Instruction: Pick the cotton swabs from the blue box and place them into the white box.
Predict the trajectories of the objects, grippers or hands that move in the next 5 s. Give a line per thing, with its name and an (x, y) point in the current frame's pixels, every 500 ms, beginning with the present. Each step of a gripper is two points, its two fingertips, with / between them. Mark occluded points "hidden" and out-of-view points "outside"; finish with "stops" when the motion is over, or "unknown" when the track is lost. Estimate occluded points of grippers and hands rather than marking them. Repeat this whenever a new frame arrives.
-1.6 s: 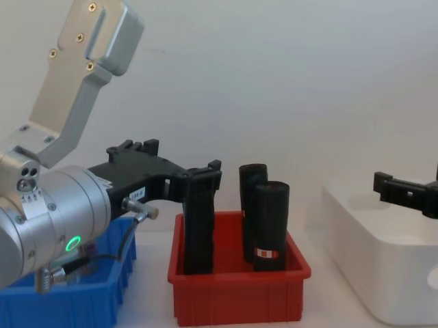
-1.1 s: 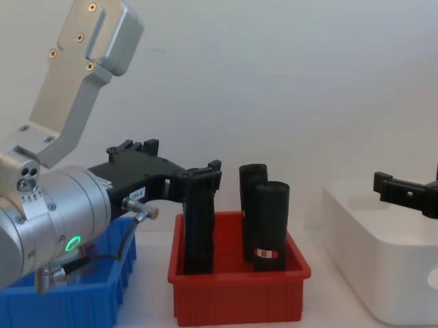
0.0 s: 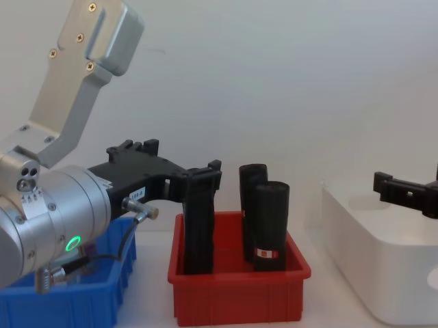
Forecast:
wide swab jar with light blue lid and label: (60, 275) (60, 275) (60, 275) (60, 275) (60, 275) (60, 275) (60, 275) (63, 275) (66, 268) (77, 242) (108, 210)
left gripper: (216, 172)/(152, 149) (188, 180)/(127, 161) (161, 188)/(102, 173) (133, 204)/(76, 193) (105, 224)/(48, 217) (87, 242)/(32, 238) (87, 253)/(35, 250) (84, 257)/(44, 254) (83, 251)/(51, 247) (94, 220)/(61, 216) (125, 183)/(93, 179)

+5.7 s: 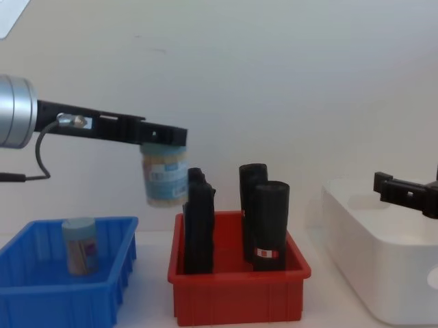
wide swab jar with light blue lid and label: (165, 170) (186, 163) (207, 156) (211, 154) (211, 154) (211, 154) (211, 154) (211, 153) (214, 151) (230, 143) (286, 130)
left gripper: (180, 137)/(152, 135) (202, 127)/(173, 127) (224, 118)/(194, 120) (228, 116)/(198, 119) (229, 115)/(198, 118) (229, 115)/(198, 118) (229, 115)/(198, 118) (228, 115)/(198, 118) (230, 116)/(194, 116) (235, 116)/(184, 113) (235, 116)/(183, 113)
right gripper: (380, 182)/(437, 172) (374, 182)/(435, 171) (369, 182)/(431, 171) (320, 189)/(379, 172) (247, 199)/(302, 175) (212, 199)/(269, 171) (191, 193)/(246, 163) (190, 179)/(238, 155) (194, 172)/(233, 155) (209, 165)/(248, 149) (264, 150)/(305, 138)

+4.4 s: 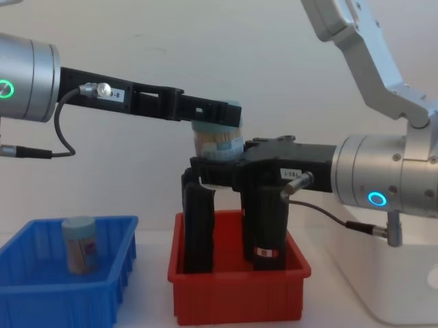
wide swab jar with light blue lid and label: (218, 146) (275, 132) (338, 122) (415, 142) (427, 180) (424, 221) (423, 261) (425, 276) stops
left gripper: (235, 116)/(185, 113) (235, 116)/(183, 113) (235, 115)/(182, 113) (235, 115)/(182, 113) (235, 115)/(182, 113) (235, 115)/(182, 113) (235, 115)/(182, 113) (235, 115)/(182, 113) (235, 115)/(182, 113) (234, 122)/(181, 117) (232, 132)/(180, 124)
right gripper: (198, 168)/(237, 151) (253, 153)/(294, 140) (314, 140)/(358, 132) (392, 158)/(426, 150) (404, 175)/(437, 167) (401, 190)/(437, 183) (398, 203)/(437, 195) (397, 195)/(437, 188) (408, 173)/(437, 166) (415, 162)/(437, 155) (414, 161)/(437, 153)

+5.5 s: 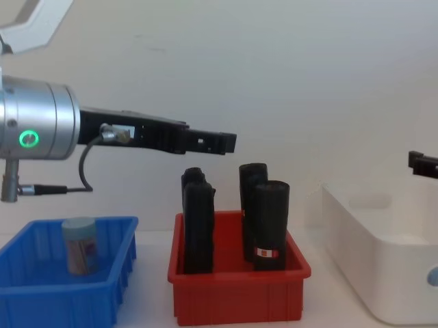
left gripper: (231, 143)/(179, 131) (224, 159)/(169, 140) (219, 169)/(158, 147) (216, 172)/(152, 149) stops
right gripper: (413, 160)/(437, 152) (394, 173)/(437, 164) (381, 181)/(437, 171) (380, 182)/(437, 172) (375, 185)/(436, 174) (355, 198)/(414, 185) (323, 208)/(377, 193) (297, 211)/(347, 195) (277, 212)/(325, 195) (257, 212)/(302, 195) (257, 210)/(295, 196)

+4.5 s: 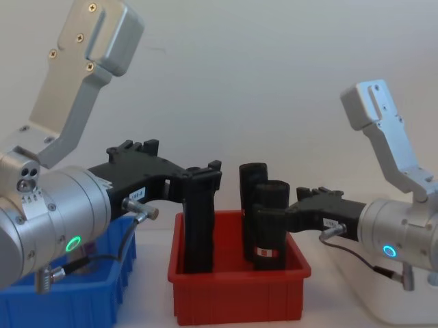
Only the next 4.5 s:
black bag roll with red and white label: (270, 236) (270, 236) (270, 236) (270, 220) (281, 180) (309, 138) (364, 118) (404, 127) (419, 186) (428, 243)
right gripper: (257, 212)/(302, 195) (257, 210)/(295, 196) (256, 209)/(288, 197) (258, 192)/(289, 181) (270, 151)/(302, 142) (299, 111)/(332, 102) (354, 90)/(388, 82) (393, 96)/(427, 88) (397, 104)/(436, 97) (395, 109)/(437, 103)

